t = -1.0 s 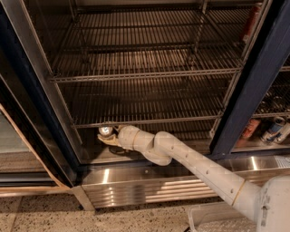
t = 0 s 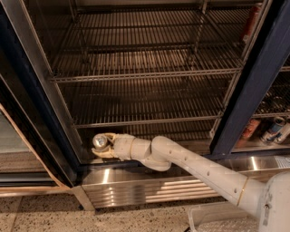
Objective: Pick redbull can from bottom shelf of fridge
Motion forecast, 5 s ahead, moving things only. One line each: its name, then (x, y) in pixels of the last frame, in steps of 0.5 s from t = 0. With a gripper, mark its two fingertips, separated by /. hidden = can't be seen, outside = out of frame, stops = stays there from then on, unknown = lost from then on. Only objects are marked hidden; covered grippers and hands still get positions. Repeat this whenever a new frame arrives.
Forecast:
Red Bull can: (102, 144) (100, 149) (98, 155) (100, 156) (106, 149) (113, 133) (113, 126) (114, 121) (115, 101) (109, 91) (107, 89)
robot gripper: (92, 150)/(98, 136) (91, 156)/(96, 141) (89, 161)/(93, 145) (91, 163)/(95, 147) (97, 158)/(100, 140) (106, 143)/(106, 124) (106, 135)/(106, 117) (108, 131)/(106, 113) (109, 113)/(106, 93) (104, 105)/(100, 83) (102, 104)/(98, 81)

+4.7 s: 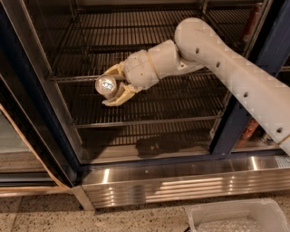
Red Bull can: (107, 87) (106, 89) (106, 91) (105, 89) (113, 89) (125, 89) (129, 91) (126, 92) (124, 92) (132, 95) (142, 97)
robot gripper: (103, 102)/(98, 80) (102, 105)/(97, 82) (101, 107)/(96, 84) (101, 106)/(94, 81) (109, 107)/(100, 82) (120, 110)/(110, 87) (120, 111)/(111, 90) (117, 112)/(107, 89) (113, 111)/(105, 88) (120, 114)/(113, 89) (129, 116)/(123, 91)

